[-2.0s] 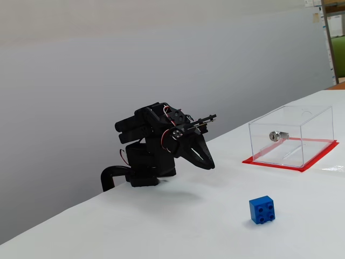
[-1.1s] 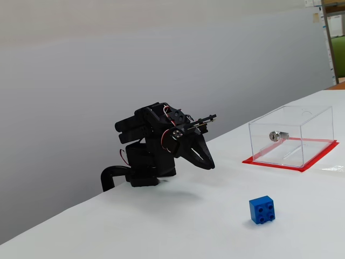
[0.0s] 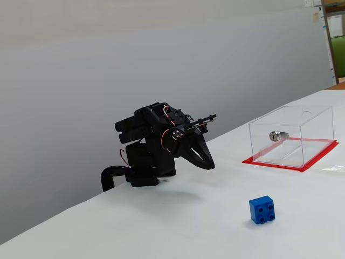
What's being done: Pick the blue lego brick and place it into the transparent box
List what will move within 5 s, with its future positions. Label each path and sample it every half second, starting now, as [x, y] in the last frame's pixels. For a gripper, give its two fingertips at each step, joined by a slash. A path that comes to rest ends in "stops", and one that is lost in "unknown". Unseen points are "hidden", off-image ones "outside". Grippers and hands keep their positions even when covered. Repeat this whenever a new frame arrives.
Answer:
black robot gripper: [210, 169]/[214, 167] [210, 169]/[214, 167] [210, 169]/[214, 167] [210, 169]/[214, 167] [210, 169]/[214, 167] [211, 168]/[215, 167] [215, 166]/[218, 165] [208, 166]/[212, 165] [205, 167]/[210, 167] stops

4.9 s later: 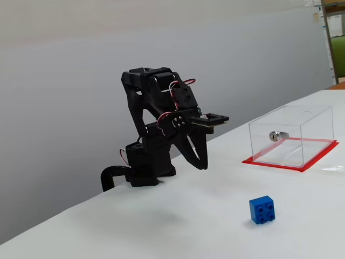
blue lego brick: [262, 210] [262, 210] [262, 210] [262, 210] [262, 210] [262, 210] [262, 210] [262, 210] [262, 210] [260, 206] [259, 203]
black robot gripper: [202, 169]/[206, 169] [213, 165]/[218, 165] [220, 164]/[225, 163] [236, 171]/[237, 170] [249, 174]/[245, 175] [257, 190]/[250, 187] [264, 203]/[254, 197] [271, 210]/[257, 203] [268, 215]/[255, 207] [263, 219]/[254, 208] [260, 216]/[254, 208]

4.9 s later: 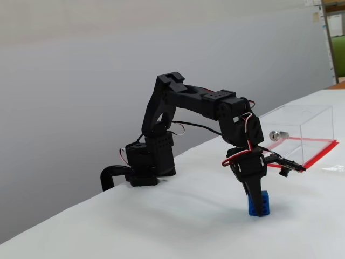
blue lego brick: [259, 203] [259, 203] [262, 169] [260, 129] [258, 87] [267, 68] [277, 70] [285, 76] [283, 85] [284, 96] [293, 116]
black robot gripper: [260, 216]/[254, 208] [261, 216]/[254, 208] [265, 178]/[258, 172] [263, 135]/[256, 133] [260, 94]/[254, 94] [269, 75]/[264, 75] [281, 76]/[276, 75] [289, 82]/[286, 80] [289, 92]/[285, 89] [288, 99]/[285, 96] [289, 99]/[285, 97]

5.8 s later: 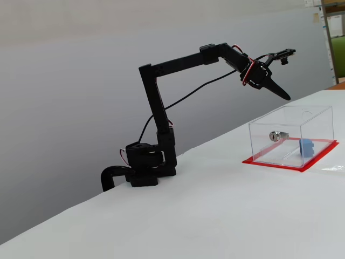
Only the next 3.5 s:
black robot gripper: [290, 99]/[286, 97] [282, 87]/[279, 85] [274, 74]/[273, 73] [239, 80]/[243, 78] [217, 115]/[221, 113] [215, 133]/[220, 131] [214, 150]/[218, 148] [212, 167]/[217, 166]

